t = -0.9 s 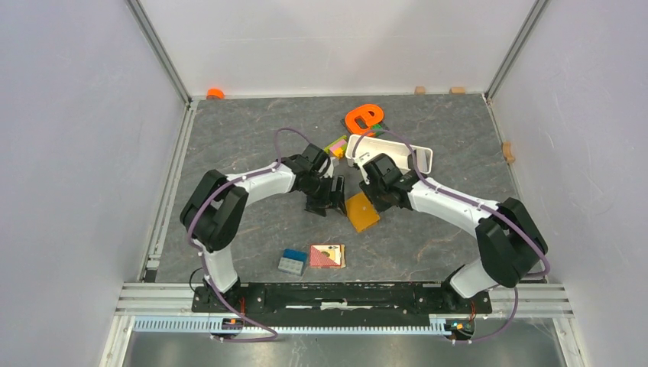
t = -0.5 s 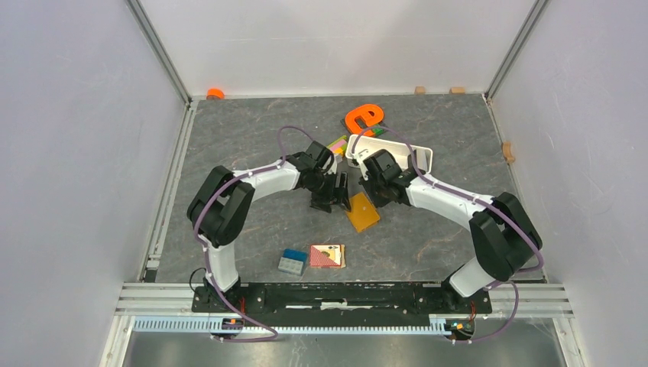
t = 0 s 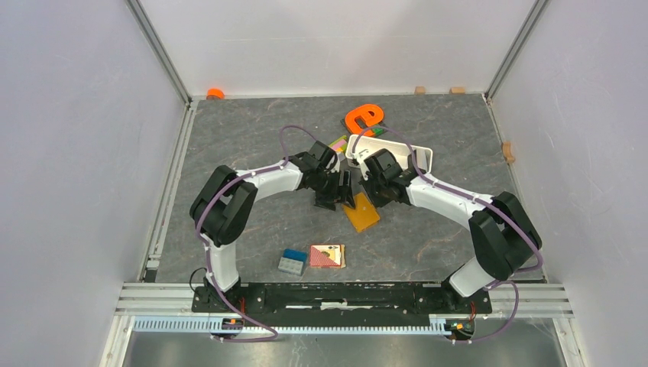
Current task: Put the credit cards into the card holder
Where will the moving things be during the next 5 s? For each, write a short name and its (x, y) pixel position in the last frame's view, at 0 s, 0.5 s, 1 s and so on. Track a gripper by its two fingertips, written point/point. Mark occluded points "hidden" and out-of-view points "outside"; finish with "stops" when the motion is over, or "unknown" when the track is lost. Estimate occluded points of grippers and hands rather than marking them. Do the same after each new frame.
robot's right gripper: (375, 200)/(375, 200) (376, 203)/(376, 203) (370, 207)/(370, 207) (366, 208)/(366, 208) (366, 209)/(366, 209) (365, 208)/(365, 208) (364, 208)/(364, 208) (362, 207)/(362, 207) (362, 210)/(362, 210) (365, 211)/(365, 211) (366, 214)/(366, 214)

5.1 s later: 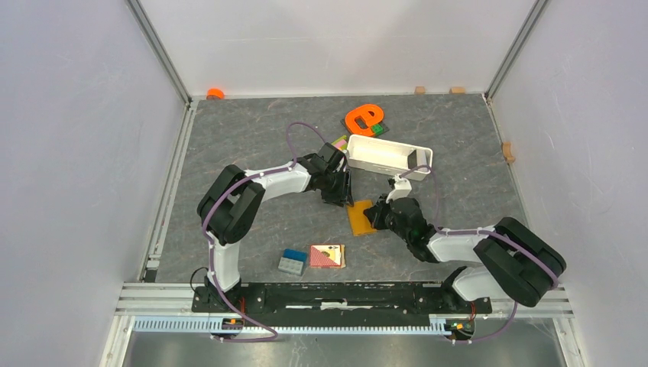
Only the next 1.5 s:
robot's left gripper: (344, 205)/(352, 205) (343, 205)/(352, 204) (340, 202)/(354, 202) (293, 166)/(317, 161)
robot's right gripper: (366, 214)/(366, 214) (367, 217)/(367, 217) (366, 215)/(366, 215) (367, 199)/(389, 193)

